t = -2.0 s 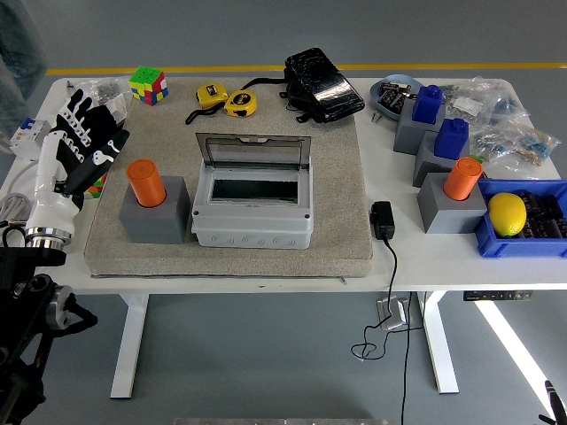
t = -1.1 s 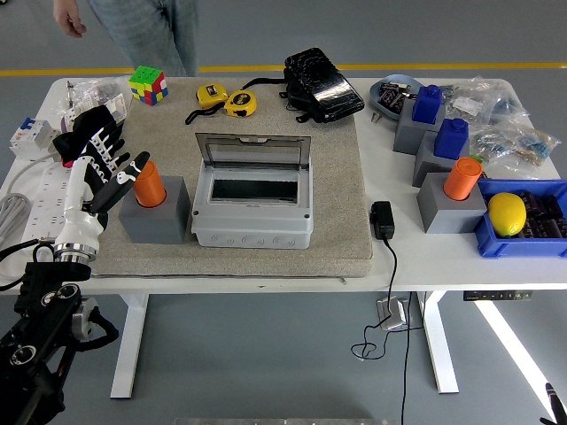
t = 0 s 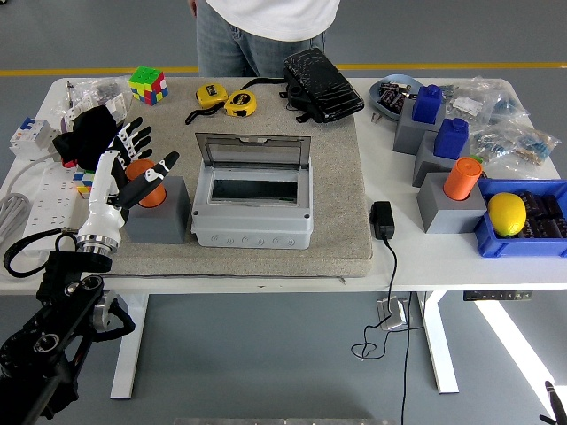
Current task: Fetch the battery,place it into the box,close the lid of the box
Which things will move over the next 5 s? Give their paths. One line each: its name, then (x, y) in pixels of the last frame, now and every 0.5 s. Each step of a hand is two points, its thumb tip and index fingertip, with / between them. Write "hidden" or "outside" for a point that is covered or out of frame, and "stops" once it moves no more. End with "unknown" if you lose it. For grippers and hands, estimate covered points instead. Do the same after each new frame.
orange cylindrical battery: (147, 183) (151, 182) (152, 182) (147, 183) (147, 183) (147, 183) (147, 183) (145, 186) (142, 189) (138, 187) (134, 178)
left robot hand: (175, 154)/(140, 120) (192, 173)/(149, 121) (195, 181)/(159, 135) (187, 178)/(155, 141) (184, 178)/(153, 143) (184, 180)/(157, 149) (184, 180)/(160, 154) (183, 179)/(159, 164) (181, 177)/(155, 171) (178, 169)/(152, 167) (173, 154)/(148, 155)
human hand on the left: (196, 11)/(195, 16) (196, 26)/(196, 33) (190, 31)/(191, 38) (189, 33)/(190, 40) (187, 31)/(189, 39) (186, 31)/(188, 38) (186, 29)/(188, 36) (188, 26)/(190, 33) (191, 22)/(192, 29) stops
human hand on the right: outside outside outside outside outside (283, 52)/(283, 58) (268, 67)/(270, 78) (252, 97)/(254, 115) (246, 118)/(247, 139) (245, 125)/(246, 148) (243, 126)/(246, 150)

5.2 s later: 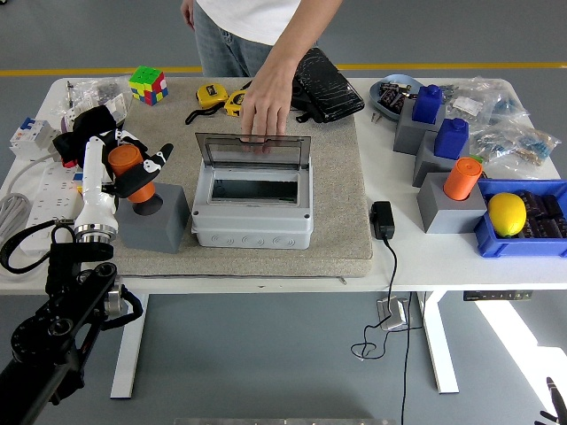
orange cylindrical battery: (132, 174) (126, 149) (153, 146) (203, 170) (221, 187) (232, 190) (249, 184) (271, 185) (282, 184) (281, 187) (279, 194)
left robot hand: (170, 146)/(146, 149) (175, 128)/(148, 128) (207, 141)/(181, 127) (251, 186)/(232, 154) (265, 206)/(251, 170) (275, 208)/(263, 172) (291, 200)/(279, 164) (313, 201)/(302, 164) (324, 200)/(314, 164) (321, 203)/(312, 167) (319, 211)/(311, 175)

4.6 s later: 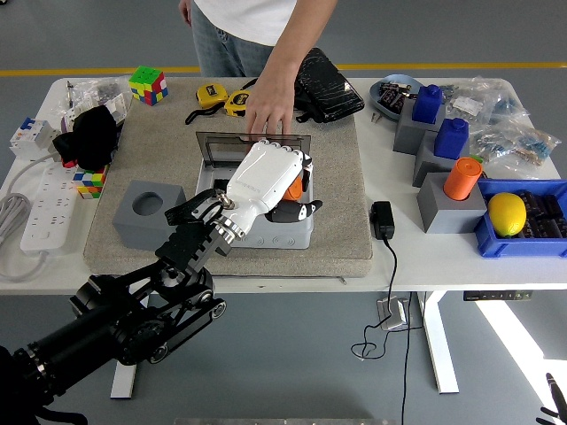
left robot hand: (321, 204)/(311, 168) (319, 213)/(311, 176) (317, 215)/(310, 176) (316, 218)/(309, 178) (323, 213)/(317, 173) (327, 194)/(316, 138) (315, 124)/(276, 8) (241, 74)/(185, 2) (219, 80)/(188, 35) (221, 133)/(195, 105) (236, 159)/(212, 136)

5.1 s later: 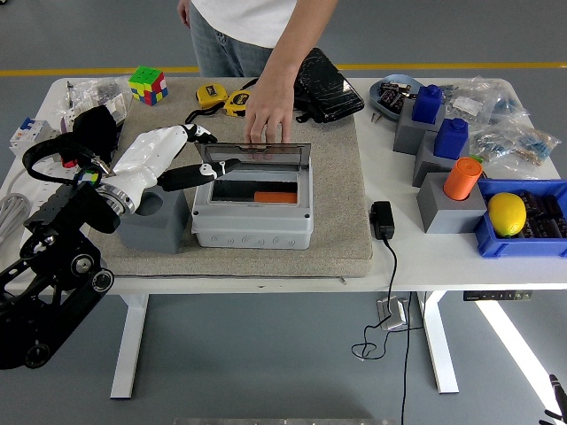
tinted transparent box lid: (253, 156) (253, 183) stops
left robot hand: (239, 162)/(216, 140) (245, 204)/(223, 182) (226, 177)/(203, 148) (151, 85)/(142, 56) (27, 61)/(55, 42) (2, 111)/(36, 58) (15, 82)/(51, 74) (36, 86)/(68, 79) (52, 89)/(81, 83) (57, 91)/(87, 85) (60, 92)/(91, 86)
right robot hand: (552, 375)/(545, 412) (555, 373)/(548, 409) (556, 373)/(549, 409) (550, 376)/(542, 411) (549, 378)/(541, 413) (544, 382)/(537, 418) (539, 399)/(533, 423) outside (535, 421)/(532, 423) (535, 419)/(531, 423) (533, 416)/(529, 423)
human hand on the left: (189, 20)/(190, 28) (190, 19)/(190, 27) (176, 12)/(177, 19) outside outside outside outside outside outside outside outside
human hand on the right: (246, 128)/(248, 155) (248, 130)/(250, 156) (239, 122)/(245, 146) (209, 94)/(228, 107) outside outside outside outside outside outside outside

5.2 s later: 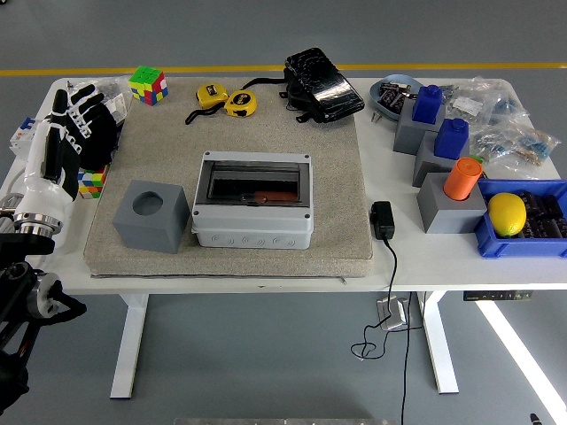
left robot hand: (62, 91)/(93, 87) (51, 89)/(85, 86) (49, 88)/(83, 85) (52, 89)/(88, 86) (60, 95)/(93, 92) (64, 95)/(98, 93) (64, 94)/(96, 91) (72, 94)/(103, 91) (77, 98)/(107, 94) stops
right robot hand: (532, 414)/(529, 423) (534, 412)/(530, 423) (535, 409)/(531, 423) (540, 411)/(535, 423) (550, 413)/(544, 423) (550, 410)/(544, 423) (549, 407)/(542, 423) stops

